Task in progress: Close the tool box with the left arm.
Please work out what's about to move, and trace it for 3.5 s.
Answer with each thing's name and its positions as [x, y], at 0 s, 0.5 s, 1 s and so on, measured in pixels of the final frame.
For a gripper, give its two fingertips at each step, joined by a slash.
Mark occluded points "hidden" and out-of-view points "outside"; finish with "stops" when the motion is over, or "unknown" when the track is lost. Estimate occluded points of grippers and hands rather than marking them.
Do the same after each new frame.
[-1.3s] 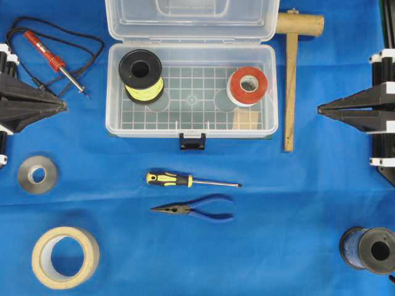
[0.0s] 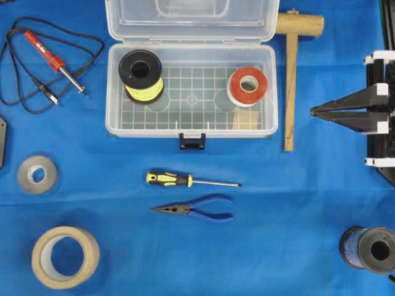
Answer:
clear plastic toolbox lid: [192, 11] [192, 11] [193, 12] [194, 14] [197, 28] [193, 71] [193, 79] [193, 79]
robot's left gripper: outside outside outside outside/[188, 5] [173, 43]/[178, 92] [153, 136]/[149, 186] [115, 100]/[106, 158] [59, 99]/[49, 151]

